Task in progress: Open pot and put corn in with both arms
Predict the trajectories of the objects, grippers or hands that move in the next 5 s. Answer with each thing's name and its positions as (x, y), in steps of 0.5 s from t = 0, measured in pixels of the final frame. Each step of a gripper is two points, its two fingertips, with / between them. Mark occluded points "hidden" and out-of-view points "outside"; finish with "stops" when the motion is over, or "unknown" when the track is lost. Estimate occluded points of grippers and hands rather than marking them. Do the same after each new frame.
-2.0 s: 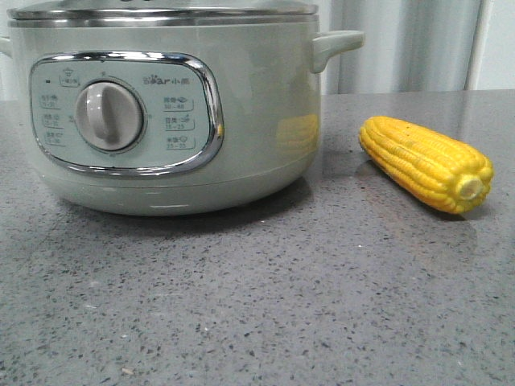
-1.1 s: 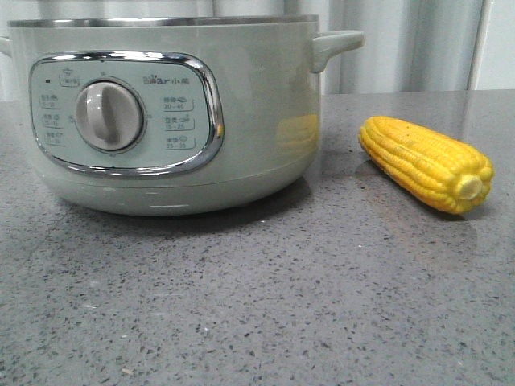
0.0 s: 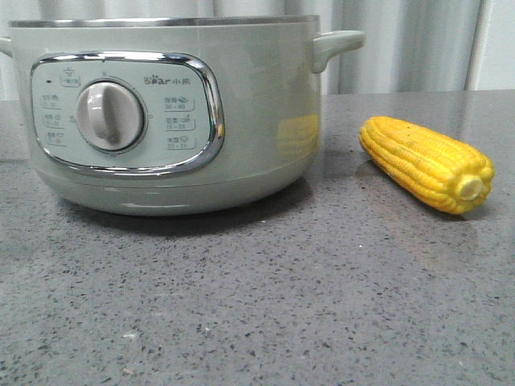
glass pot lid: hidden (4, 136) (12, 180) (15, 179) stops
yellow corn cob: (426, 164) (426, 164) (426, 164) (426, 164) (426, 164) (425, 164) (423, 164) (422, 164) (424, 162) (445, 91) (465, 8)
right gripper: outside outside outside outside outside outside outside (406, 161)/(473, 162) (414, 167)/(475, 163) (425, 166)/(478, 160) outside

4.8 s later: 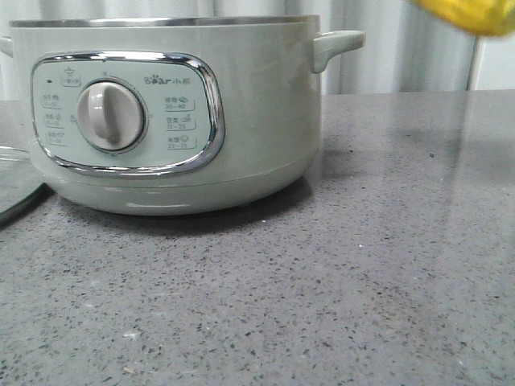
yellow corn cob: (465, 8) hidden (234, 2) (226, 5) (196, 14) hidden hidden hidden hidden hidden hidden

